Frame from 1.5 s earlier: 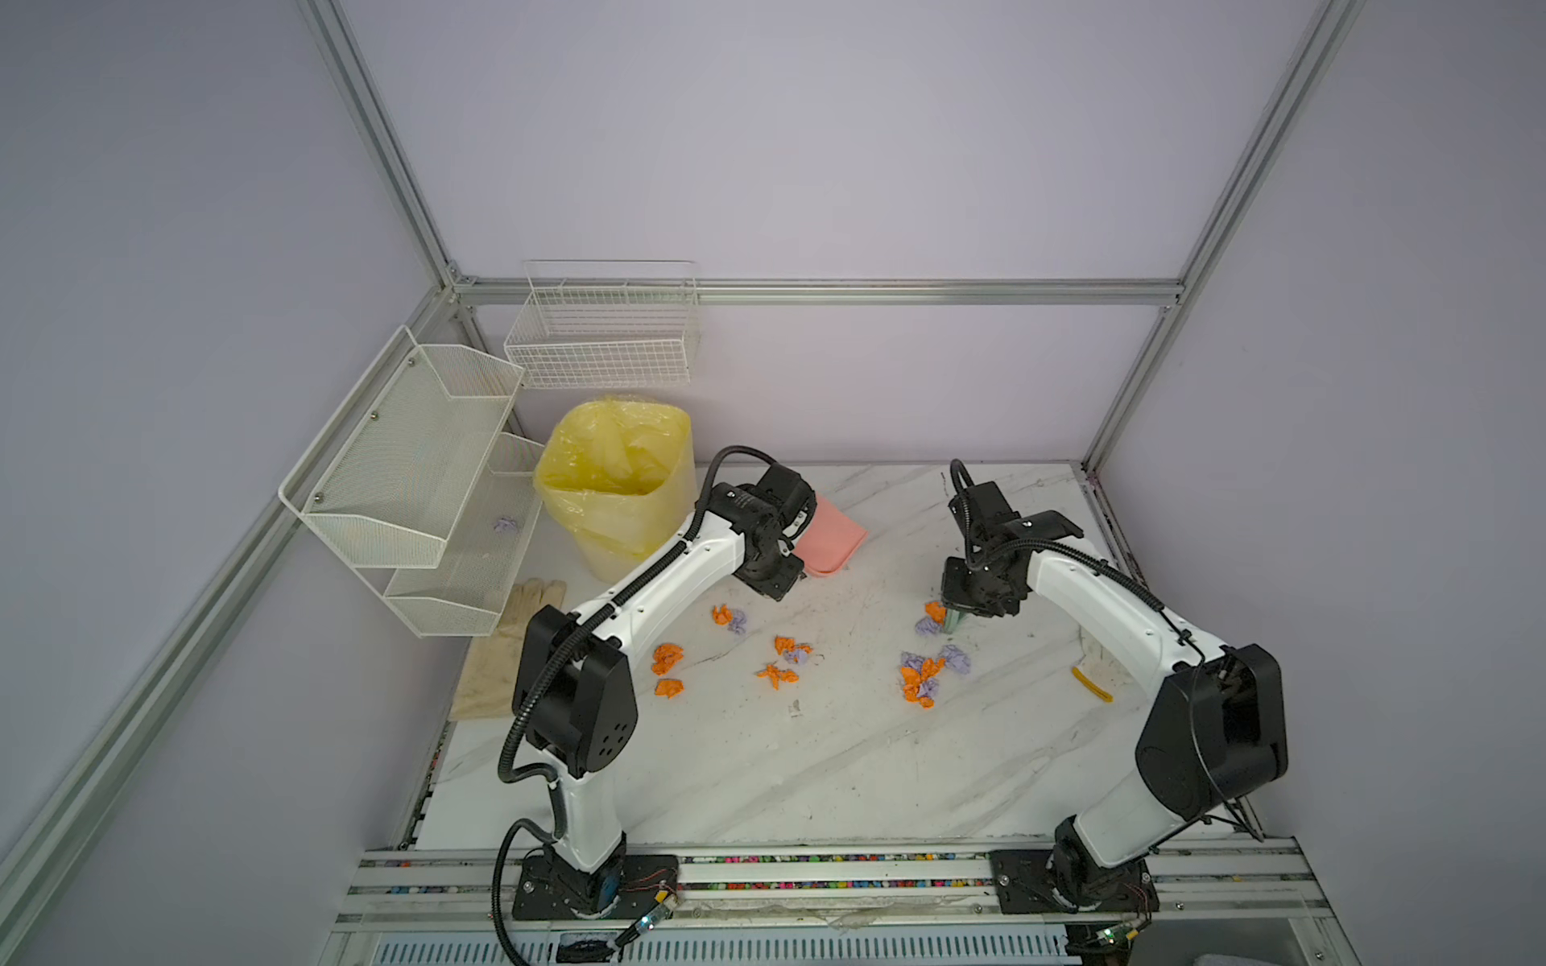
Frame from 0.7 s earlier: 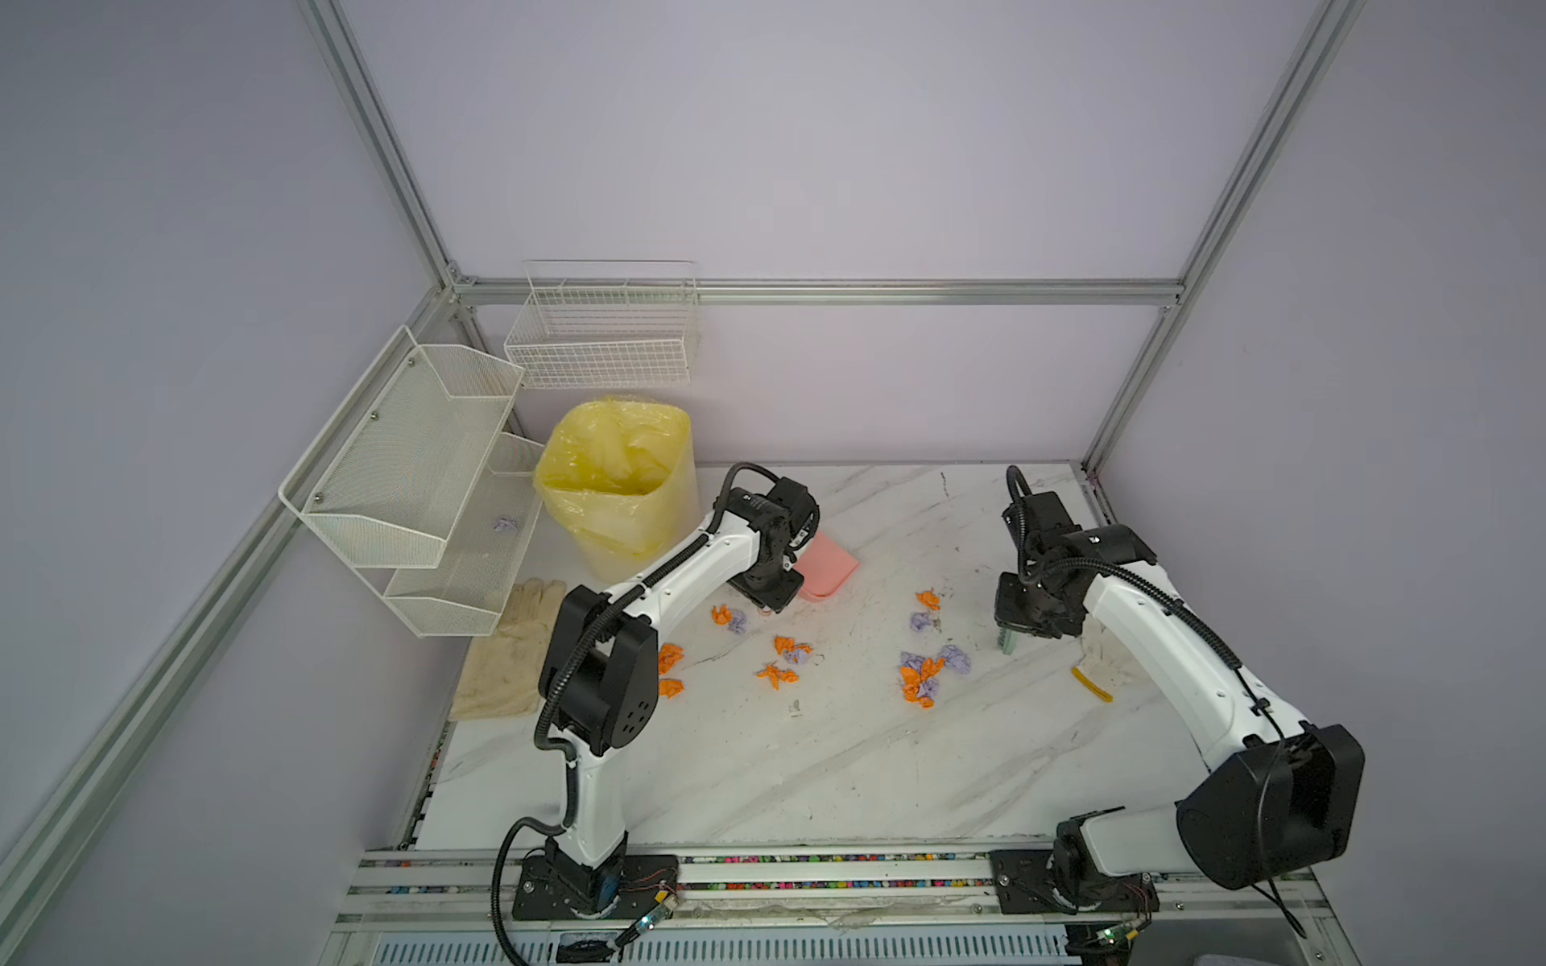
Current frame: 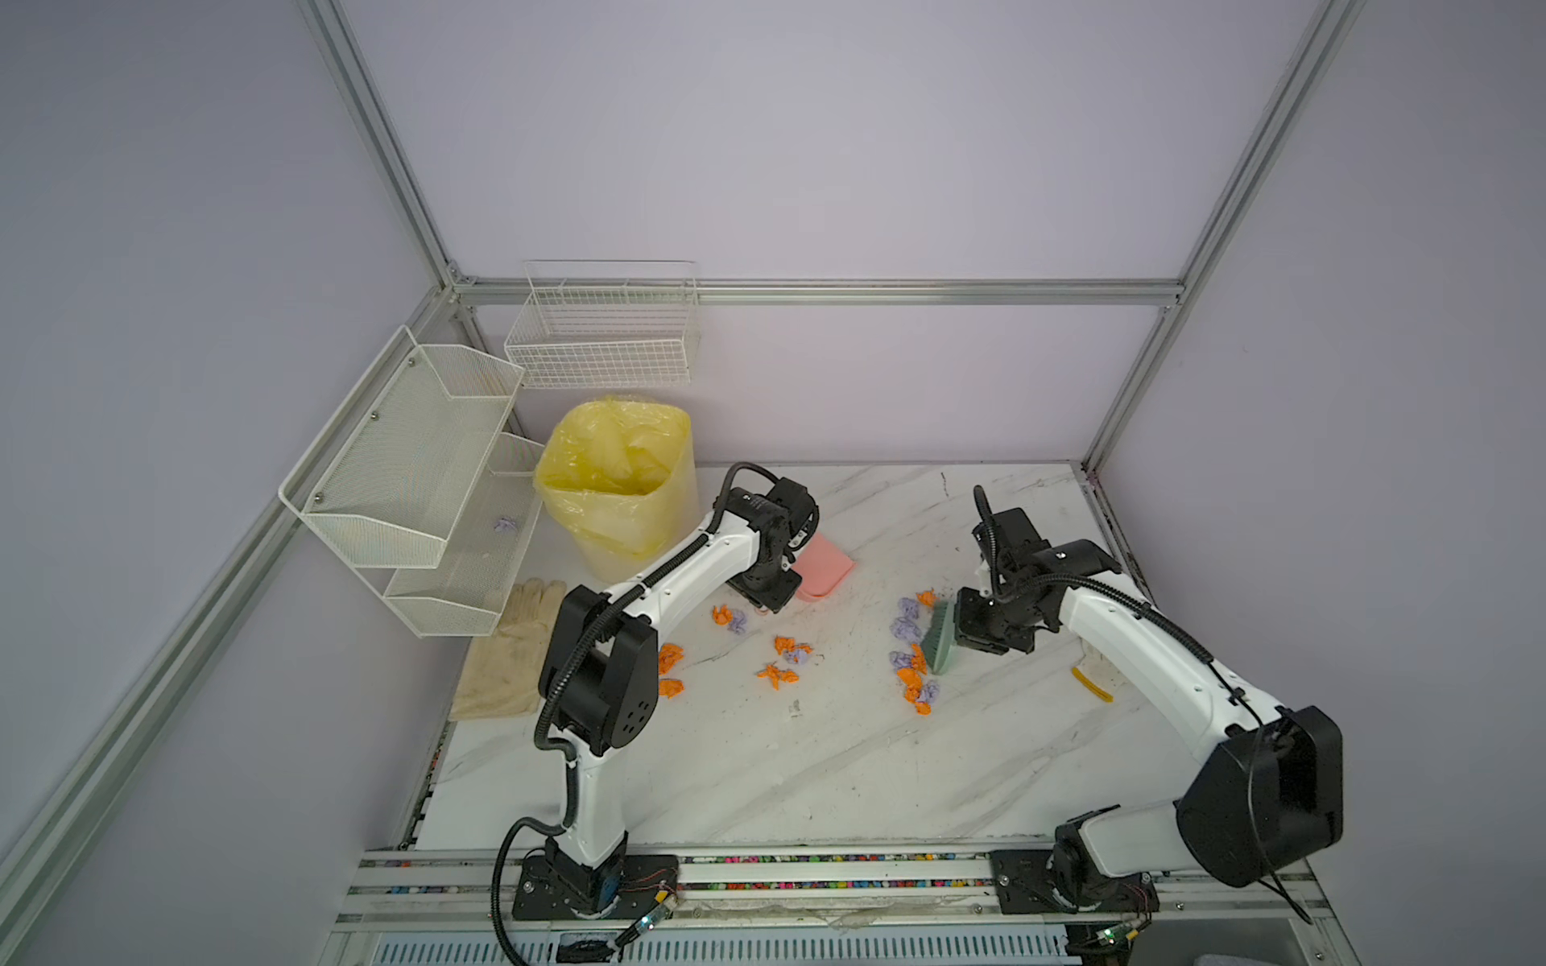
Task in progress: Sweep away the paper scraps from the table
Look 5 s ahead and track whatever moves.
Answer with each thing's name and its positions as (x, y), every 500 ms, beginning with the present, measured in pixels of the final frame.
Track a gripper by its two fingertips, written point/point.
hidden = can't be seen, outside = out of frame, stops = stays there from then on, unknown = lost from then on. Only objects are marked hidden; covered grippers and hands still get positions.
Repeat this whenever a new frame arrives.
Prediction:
pink dustpan: (816, 570) (815, 578) (814, 587) (821, 603) (825, 613) (825, 616) stops
green hand brush: (942, 635) (940, 576) (937, 517) (923, 523) (910, 529) (898, 539) (882, 553) (860, 575) (862, 567) (910, 546) (908, 587)
orange paper scrap: (928, 597) (913, 575) (899, 553) (899, 553) (897, 553) (894, 553) hidden (841, 580) hidden (833, 587) (833, 586)
purple paper scrap: (911, 609) (899, 588) (886, 568) (886, 568) (886, 568) (886, 568) hidden (853, 594) (838, 613) stops
purple paper scrap: (906, 630) (886, 613) (867, 597) (867, 597) (867, 597) (867, 597) (867, 597) (862, 606) (895, 621) stops
orange paper scrap: (918, 703) (928, 689) (937, 676) stops
purple paper scrap: (928, 691) (929, 671) (930, 652) stops
robot's left gripper: (762, 598)/(763, 598) (758, 601)/(759, 601) (757, 609)/(758, 610) (767, 625)/(768, 626) (770, 634)/(771, 635) (769, 637)/(770, 638) stops
robot's right gripper: (961, 641)/(967, 642) (933, 564)/(939, 565) (945, 529)/(951, 529) (939, 535)/(945, 534) (924, 532)/(929, 530) (918, 536)/(923, 534) (901, 552)/(906, 550) (871, 573)/(876, 570) (867, 565)/(873, 563) (934, 569)/(940, 568) (925, 607)/(932, 606)

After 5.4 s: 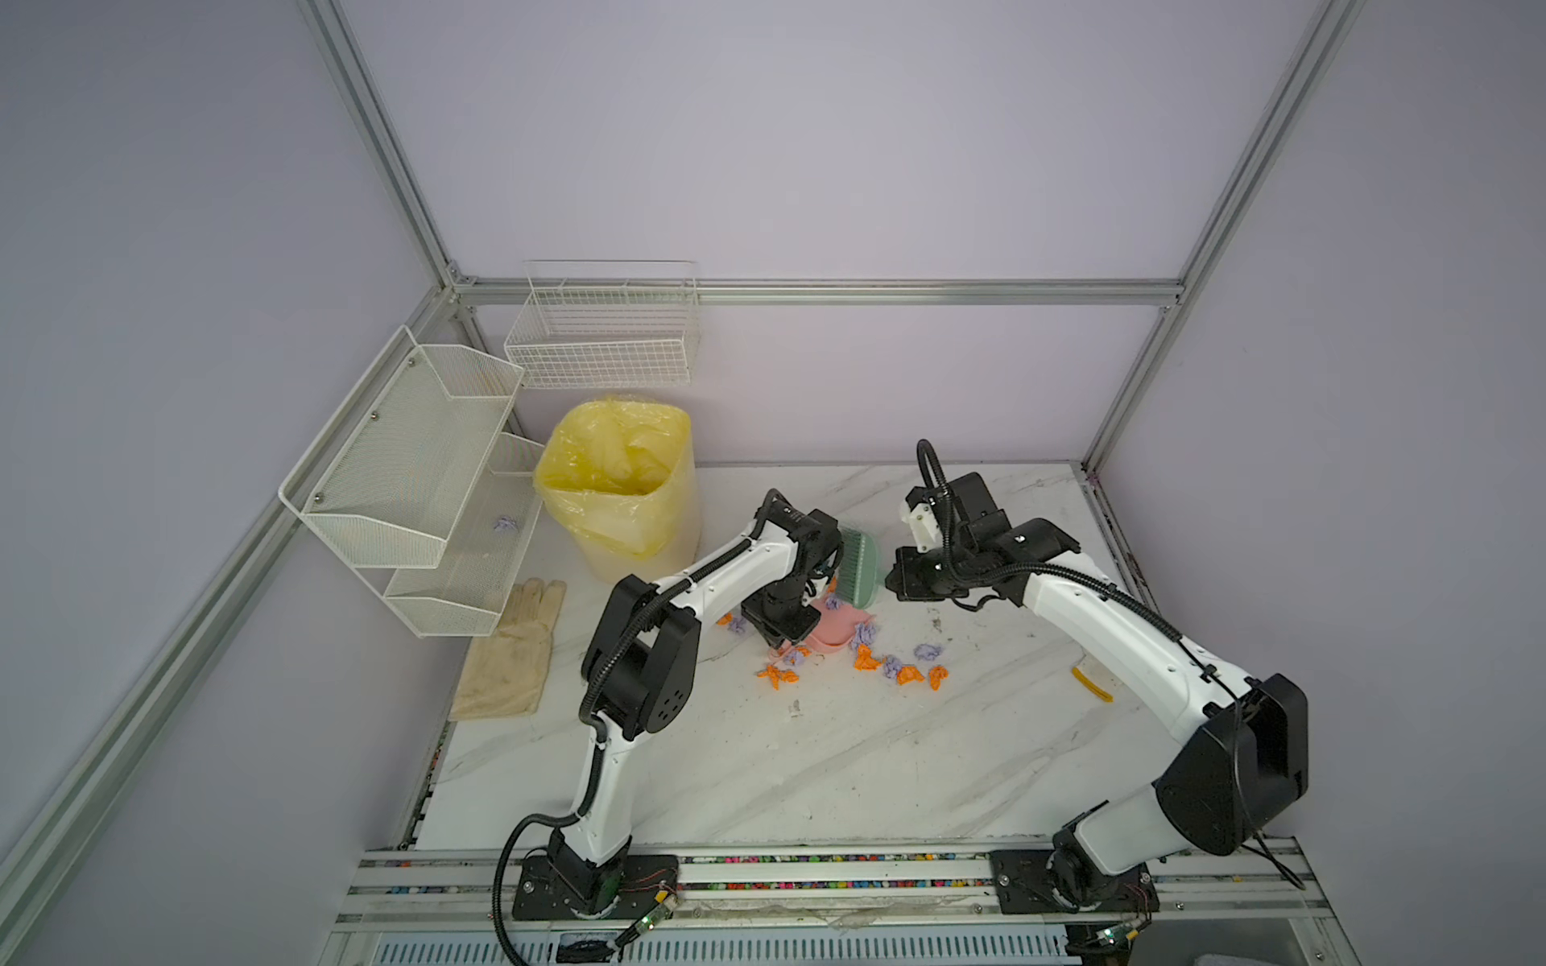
pink dustpan: (829, 625) (826, 621) (818, 615) (811, 610) (802, 605) (790, 602) (784, 607) (773, 613) (775, 616) stops
green hand brush: (860, 568) (894, 568) (884, 566) (875, 564) (870, 569) (886, 600) (866, 616) (846, 592) (855, 551) (872, 539) (836, 571)
orange paper scrap: (833, 584) (836, 580) (838, 580) (841, 581) (843, 582) (843, 582) (843, 582) hidden (843, 582) (843, 582) (809, 609)
purple paper scrap: (831, 601) (836, 599) (834, 595) (832, 590) (829, 585) (817, 574) (814, 572) (814, 572) (814, 572) (814, 572) hidden
purple paper scrap: (865, 633) (870, 628) (862, 627) (854, 626) (848, 625) (848, 625) (831, 627) (816, 609) (807, 580) (812, 584) hidden
orange paper scrap: (865, 657) (865, 654) (861, 654) (858, 654) (855, 654) (855, 654) (836, 674) stops
robot's left gripper: (775, 647)/(776, 648) (772, 638)/(773, 638) (760, 636)/(761, 637) (761, 635)/(763, 636) (746, 625)/(747, 625) (734, 624)/(735, 625) (727, 632)/(729, 632) (720, 637)/(721, 638) (719, 639)/(720, 640) (724, 650)/(725, 651) (736, 650)/(737, 651)
robot's right gripper: (887, 583)/(893, 584) (914, 586)/(921, 586) (929, 629)/(936, 629) (888, 604)/(894, 604) (891, 584)/(897, 584) (909, 620)/(915, 621) (889, 637)/(896, 637) (865, 610)/(871, 610) (873, 569)/(878, 570) (889, 559)/(895, 559) (859, 587)/(864, 585)

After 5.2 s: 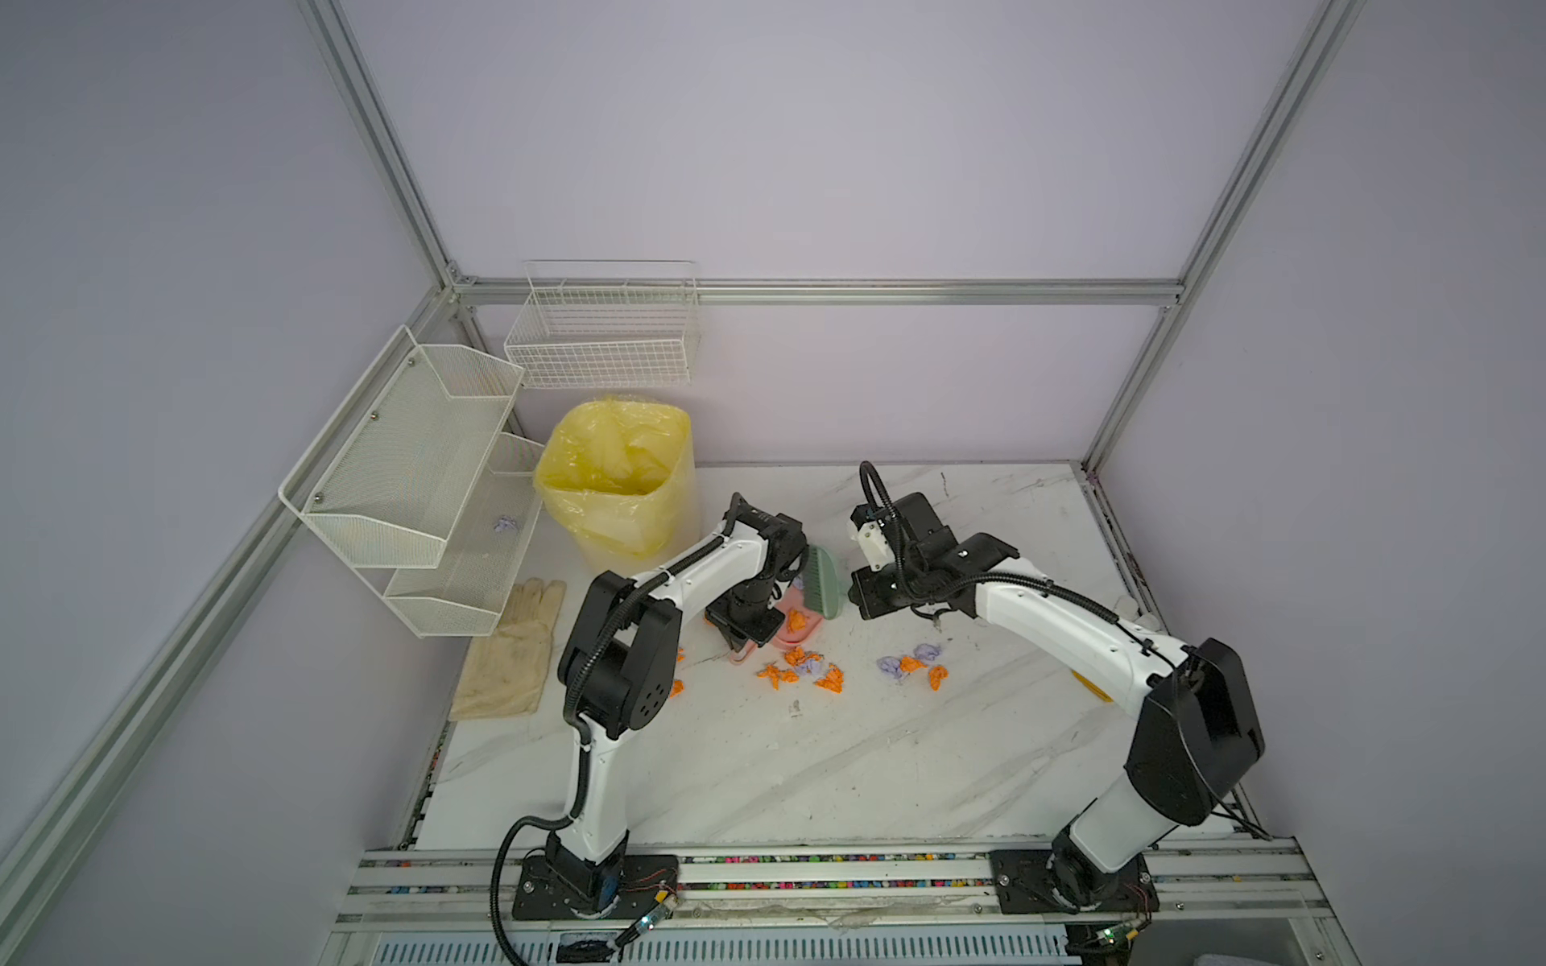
pink dustpan: (788, 621) (792, 616) (787, 615) (781, 613) (786, 597) (790, 576) (796, 555) (797, 506) (759, 419) (686, 400) (593, 397)
green hand brush: (824, 582) (833, 524) (825, 547) (810, 575) (837, 534) (875, 524) (885, 538) (894, 551) stops
orange paper scrap: (797, 618) (792, 630) (788, 627) (783, 623) (786, 613) (790, 593) (797, 572) (802, 523) (773, 440) (705, 424) (645, 425)
purple paper scrap: hidden (807, 572) hidden hidden (789, 583) (800, 567) (808, 548) (814, 506) (782, 421) hidden hidden
purple paper scrap: hidden (800, 582) hidden hidden (774, 588) (772, 574) (777, 554) (778, 512) (746, 433) hidden hidden
robot's left gripper: (736, 650)/(737, 651) (735, 651)/(737, 651) (733, 648)/(734, 648) (730, 643)/(732, 643) (732, 630)/(733, 630) (737, 615)/(739, 616) (743, 595)/(745, 596) (750, 556)/(752, 557) (724, 485)/(726, 485) (664, 471)/(665, 471) (576, 480)/(578, 481)
robot's right gripper: (852, 596)/(857, 594) (855, 547)/(861, 545) (843, 560)/(849, 557) (836, 599)/(841, 596) (869, 554)/(875, 552) (896, 556)/(902, 555) (910, 563)/(916, 562) (914, 575)/(920, 575) stops

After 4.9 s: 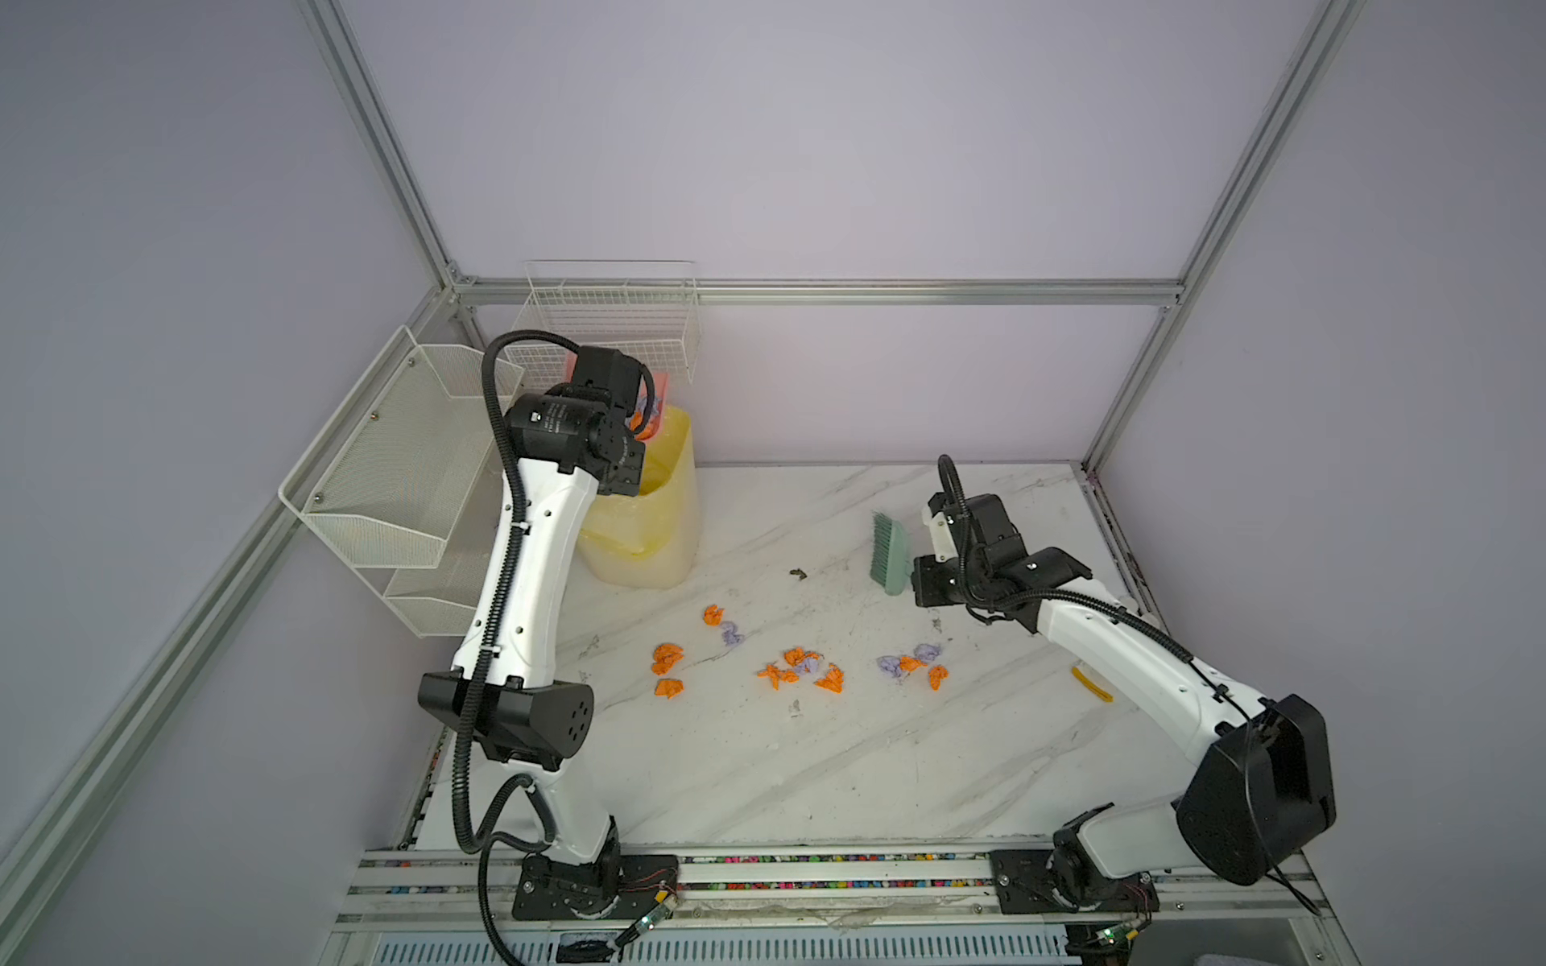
pink dustpan: (621, 401) (558, 394) (544, 394) (595, 405) (675, 429) (791, 478) (826, 548) (827, 576) (816, 587) stops
green hand brush: (891, 553) (888, 554) (886, 555) (886, 556) (884, 558) (918, 524) (942, 505) (938, 548) (948, 587) (1008, 611) (995, 665)
robot's left gripper: (595, 472)/(596, 472) (527, 472)/(528, 473) (530, 452)/(531, 454) (542, 457)/(543, 458) (625, 486)/(627, 487) (747, 532)/(749, 533) (782, 594)/(783, 594) (781, 607)/(782, 608) (762, 618)/(764, 619) stops
robot's right gripper: (913, 579)/(919, 579) (913, 580)/(919, 579) (912, 582)/(918, 582) (910, 583)/(916, 582) (908, 584)/(913, 583) (933, 548)/(939, 549) (966, 530)/(972, 531) (962, 577)/(968, 579) (974, 618)/(979, 621) (1031, 628)/(1039, 630) (1011, 665)/(1018, 667)

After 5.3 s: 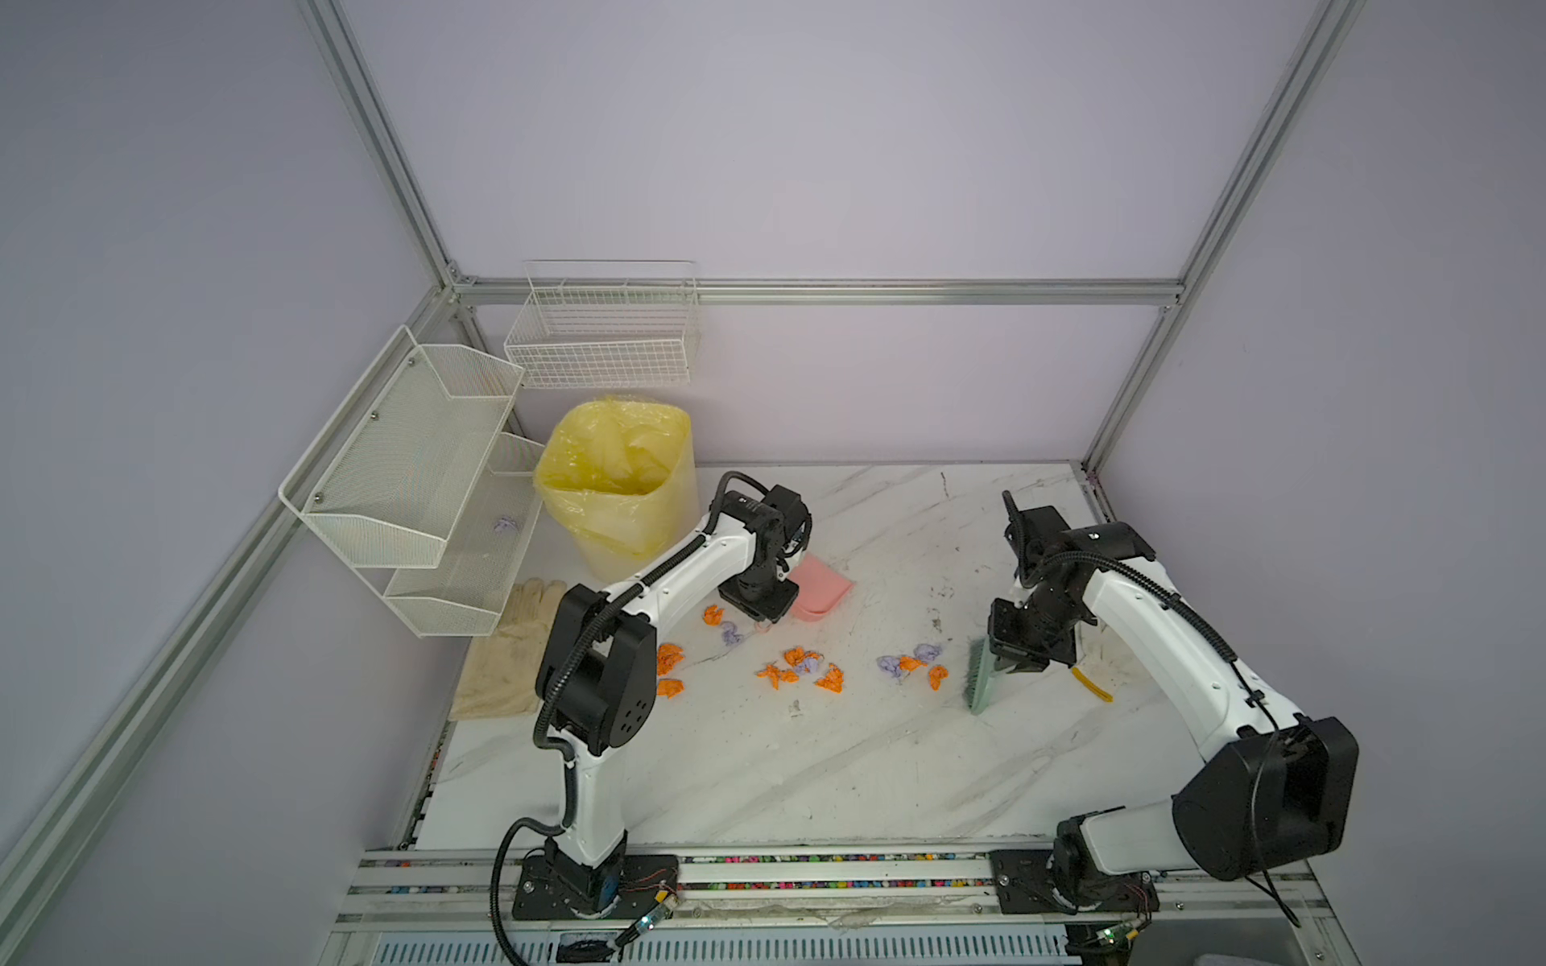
pink dustpan: (814, 589) (814, 589) (798, 587) (783, 584) (784, 585) (784, 587) (779, 593) (780, 607) (787, 622) (798, 630) (803, 631)
green hand brush: (983, 671) (940, 659) (932, 628) (925, 597) (901, 627) (871, 617) (899, 557) (915, 566) (897, 579) (843, 578) (831, 526)
orange paper scrap: (911, 664) (899, 662) (881, 642) (862, 623) (856, 616) (846, 602) (842, 588) (843, 587) (843, 587) hidden (814, 563)
orange paper scrap: (937, 676) (908, 671) (889, 653) (870, 635) (860, 631) (845, 620) (836, 600) (836, 599) (836, 599) hidden (814, 580)
purple paper scrap: (889, 664) (879, 664) (870, 661) (860, 657) (849, 652) (830, 639) (820, 618) (826, 620) (831, 623) hidden (804, 594)
purple paper scrap: (928, 652) (911, 645) (895, 628) (879, 611) hidden hidden (877, 606) (877, 606) (877, 606) hidden hidden
robot's left gripper: (762, 616)/(763, 617) (761, 617)/(762, 618) (742, 614)/(743, 615) (727, 606)/(728, 607) (730, 610)/(731, 610) (731, 611)/(732, 611) (728, 609)/(729, 609) (721, 620)/(722, 622) (727, 625)/(727, 626) (732, 640)/(733, 642) (736, 646)/(737, 647)
robot's right gripper: (997, 667)/(1004, 669) (962, 654)/(968, 658) (932, 622)/(938, 626) (947, 601)/(953, 604) (934, 648)/(940, 651) (884, 615)/(890, 618) (922, 553)/(928, 555) (945, 577)/(951, 578) (917, 586)/(924, 587) (846, 585)/(852, 585) (858, 533)/(864, 533)

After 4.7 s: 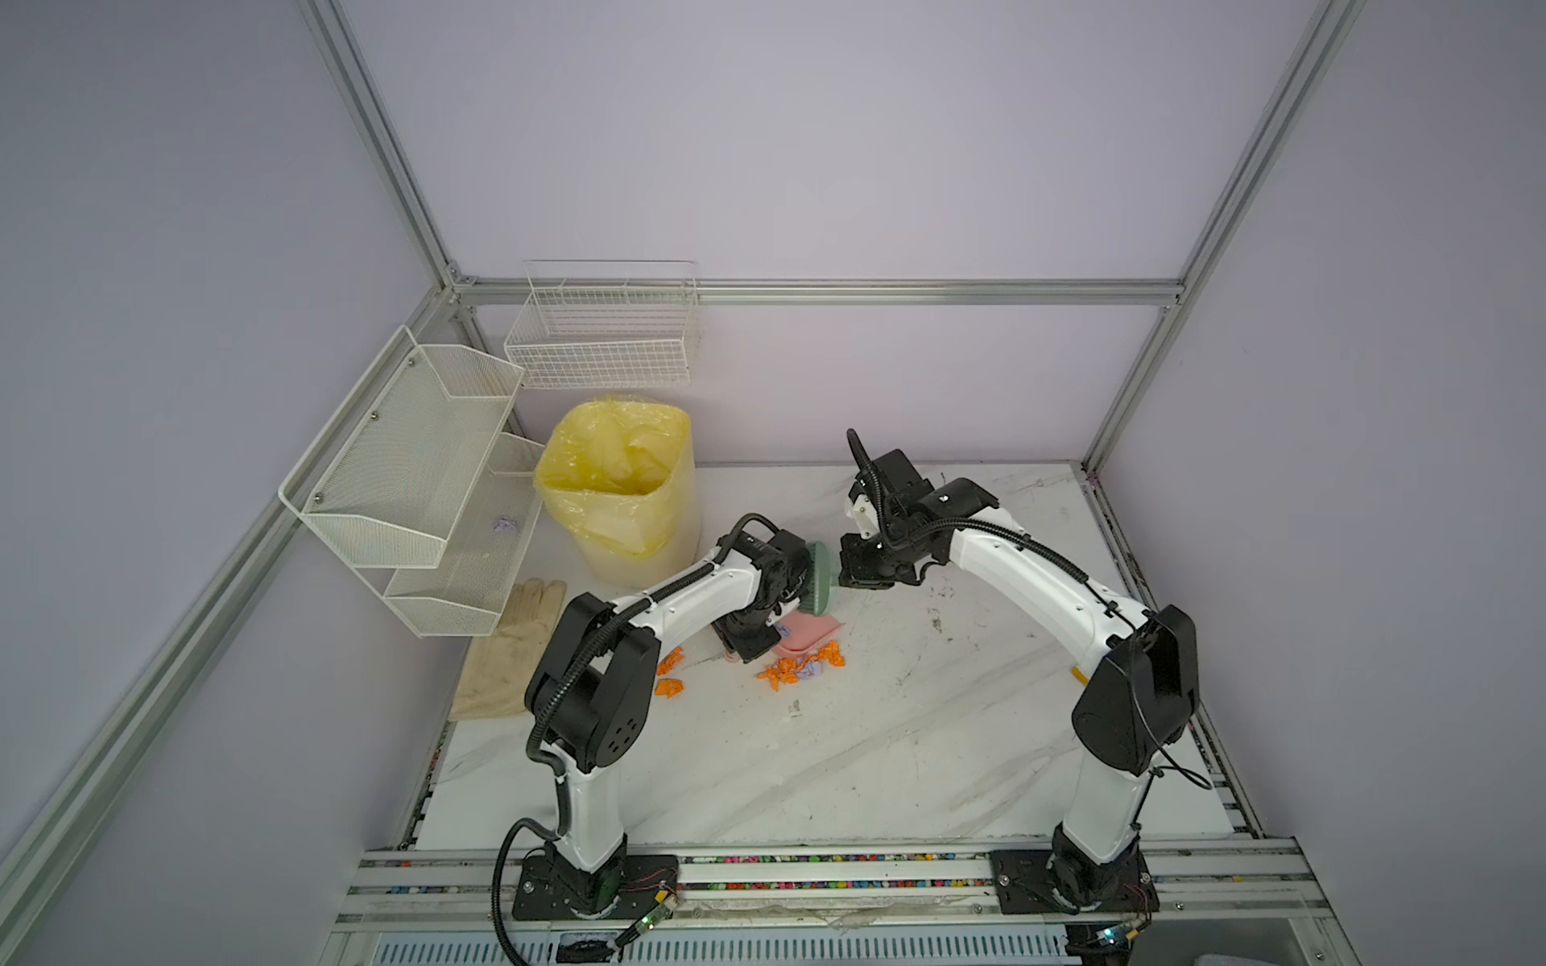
pink dustpan: (802, 633) (804, 630) (788, 621) (775, 616) (762, 593) (759, 579) (765, 577) (777, 578) (786, 574) (775, 536) (758, 485)
green hand brush: (821, 577) (838, 493) (819, 529) (816, 574) (867, 543) (883, 537) (879, 519) (877, 516) (879, 512) (896, 495) (901, 519)
orange paper scrap: hidden (814, 563) (807, 558) (776, 607) (762, 584) (770, 565) (777, 563) (789, 563) (798, 562) (790, 522) (771, 469)
orange paper scrap: hidden (814, 580) (807, 577) (786, 623) (774, 598) (779, 577) (787, 574) (799, 573) (811, 572) (802, 534) (785, 483)
purple paper scrap: hidden (804, 594) (792, 592) (770, 621) (757, 599) (762, 579) (770, 578) (782, 580) (791, 576) (780, 534) (763, 485)
purple paper scrap: hidden hidden hidden (772, 628) (758, 606) (765, 584) (772, 582) (784, 585) (794, 584) (788, 548) (771, 502)
robot's left gripper: (734, 646)/(735, 647) (735, 647)/(736, 648) (724, 643)/(725, 644) (721, 644)/(722, 645) (710, 614)/(711, 614) (718, 587)/(719, 588) (722, 591)/(724, 591) (733, 594)/(734, 595) (742, 594)/(743, 595) (728, 567)/(729, 568) (709, 526)/(711, 527)
robot's right gripper: (841, 581)/(846, 582) (851, 509)/(857, 508) (833, 543)/(838, 541) (830, 585)/(835, 583) (896, 557)/(902, 557) (908, 561)/(913, 562) (898, 537)/(904, 538) (896, 538)/(902, 539) (897, 535)/(903, 536) (915, 523)/(920, 524) (919, 545)/(925, 545)

